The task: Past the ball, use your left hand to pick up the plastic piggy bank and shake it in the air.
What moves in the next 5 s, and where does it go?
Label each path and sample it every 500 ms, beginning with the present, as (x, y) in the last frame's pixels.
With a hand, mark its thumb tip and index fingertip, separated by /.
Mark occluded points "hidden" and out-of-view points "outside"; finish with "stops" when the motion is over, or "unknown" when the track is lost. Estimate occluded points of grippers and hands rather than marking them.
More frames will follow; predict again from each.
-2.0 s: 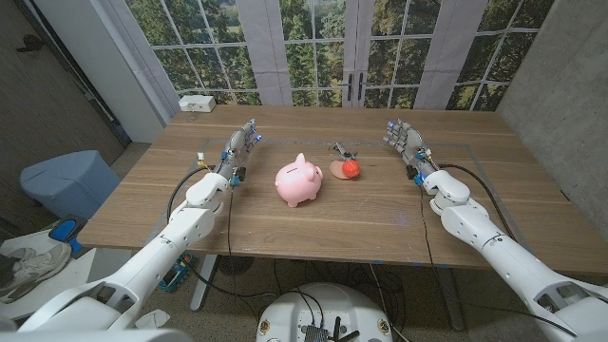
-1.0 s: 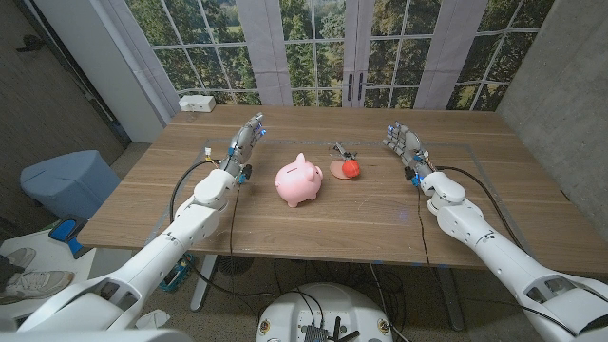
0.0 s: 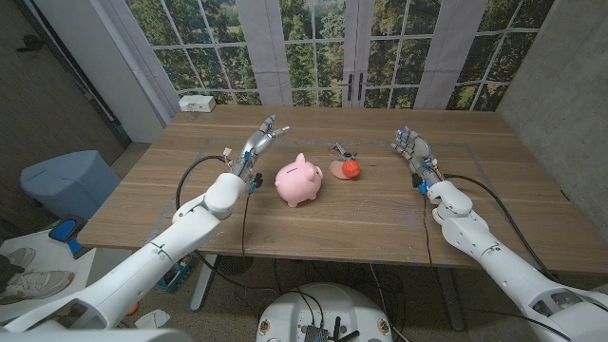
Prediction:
left robot hand: (289, 127)/(275, 116) (296, 135)/(279, 118) (304, 142)/(284, 121) (308, 151)/(287, 127) (313, 160)/(291, 133) (317, 169)/(294, 139) (314, 179)/(292, 145) (312, 182)/(290, 148) (313, 183)/(295, 150) (313, 185)/(295, 153) (313, 186)/(296, 155)
right robot hand: (407, 127)/(398, 132) (411, 131)/(402, 135) (416, 134)/(407, 138) (421, 138)/(411, 141) (427, 142)/(416, 144) (432, 145)/(421, 147) (434, 148)/(422, 150) (436, 150)/(425, 152) (440, 151)/(427, 153) stops

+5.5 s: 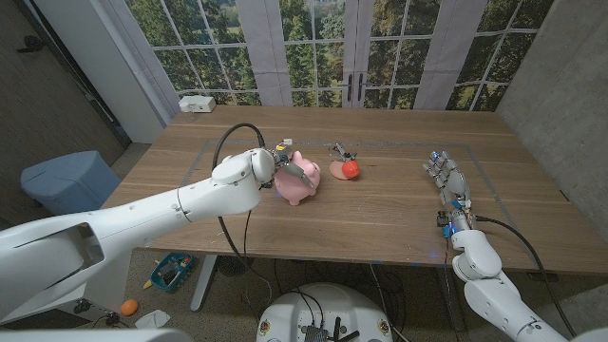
pink plastic piggy bank: (296, 179) (294, 176) (291, 173) (288, 168) (282, 158) (276, 148) (271, 138) (268, 123) (267, 108) (267, 108) (273, 120)
left robot hand: (313, 187)/(297, 158) (312, 185)/(294, 156) (311, 182)/(291, 153) (307, 176)/(286, 148) (301, 165)/(277, 139) (295, 154)/(269, 130) (289, 144)/(260, 121) (288, 130)/(252, 105) (287, 118)/(245, 96) (288, 119)/(245, 96) (292, 129)/(257, 104)
right robot hand: (445, 152)/(433, 154) (443, 149)/(432, 152) (441, 147)/(430, 150) (437, 145)/(427, 148) (430, 144)/(420, 146) (423, 142)/(414, 145) (415, 141)/(407, 144) (410, 139)/(401, 143) stops

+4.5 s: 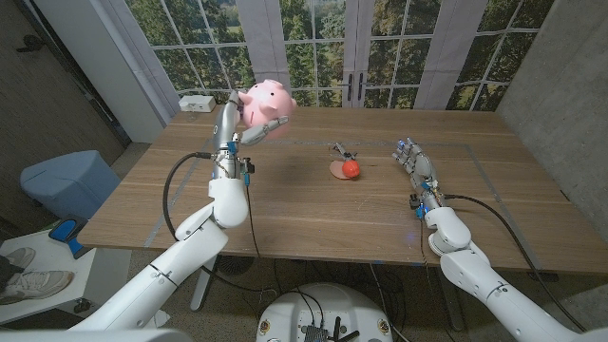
pink plastic piggy bank: (267, 108) (273, 120) (277, 134) (278, 134) (278, 131) (276, 115) (273, 109) (277, 116) (280, 128) (280, 140) (280, 138)
left robot hand: (288, 119)/(245, 96) (292, 129)/(257, 104) (296, 141)/(267, 115) (297, 141)/(268, 114) (298, 138)/(268, 111) (296, 124)/(258, 98) (294, 120)/(253, 94) (296, 126)/(260, 99) (300, 137)/(269, 109) (300, 146)/(274, 119) (300, 145)/(273, 117)

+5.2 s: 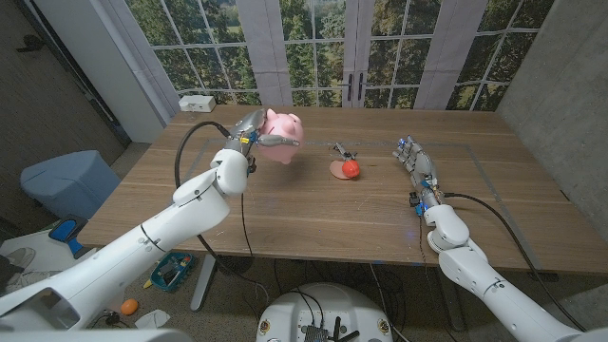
pink plastic piggy bank: (279, 137) (278, 120) (277, 118) (275, 115) (279, 125) (280, 135) (280, 133) (277, 121) (273, 108) (276, 118) (280, 128)
left robot hand: (299, 143)/(273, 116) (297, 128)/(264, 101) (296, 127)/(261, 99) (295, 125)/(258, 98) (299, 133)/(267, 105) (300, 142)/(273, 114) (300, 140)/(273, 113) (297, 129)/(264, 103) (294, 118)/(255, 92) (296, 127)/(263, 100) (299, 136)/(271, 109)

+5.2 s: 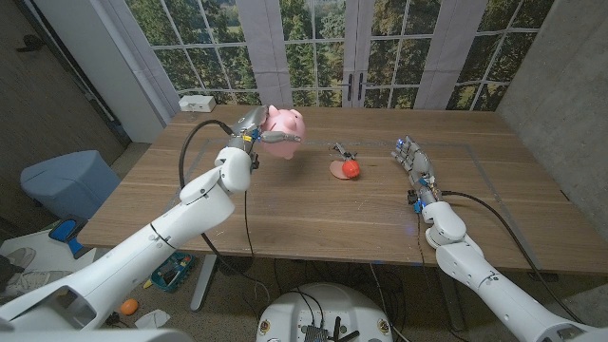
pink plastic piggy bank: (281, 132) (280, 128) (279, 123) (275, 110) (275, 112) (281, 128) (281, 131) (281, 131) (276, 115) (271, 107) (273, 114)
left robot hand: (300, 140)/(275, 112) (300, 135)/(272, 108) (299, 131)/(268, 103) (295, 119)/(258, 93) (295, 122)/(258, 94) (301, 136)/(273, 108) (301, 139)/(274, 111) (301, 139)/(274, 111) (296, 124)/(262, 97) (292, 115)/(253, 91) (294, 122)/(259, 97)

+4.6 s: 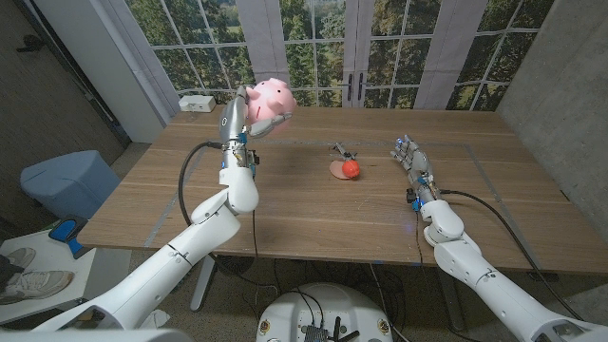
pink plastic piggy bank: (270, 105) (273, 116) (277, 126) (278, 135) (280, 142) (286, 150) (294, 157) (299, 165) (301, 171) stops
left robot hand: (292, 114)/(252, 90) (294, 123)/(260, 98) (296, 133)/(269, 106) (297, 143)/(275, 114) (299, 149)/(278, 120) (304, 157)/(286, 128) (310, 166)/(295, 136) (314, 175)/(302, 144) (314, 181)/(304, 149) stops

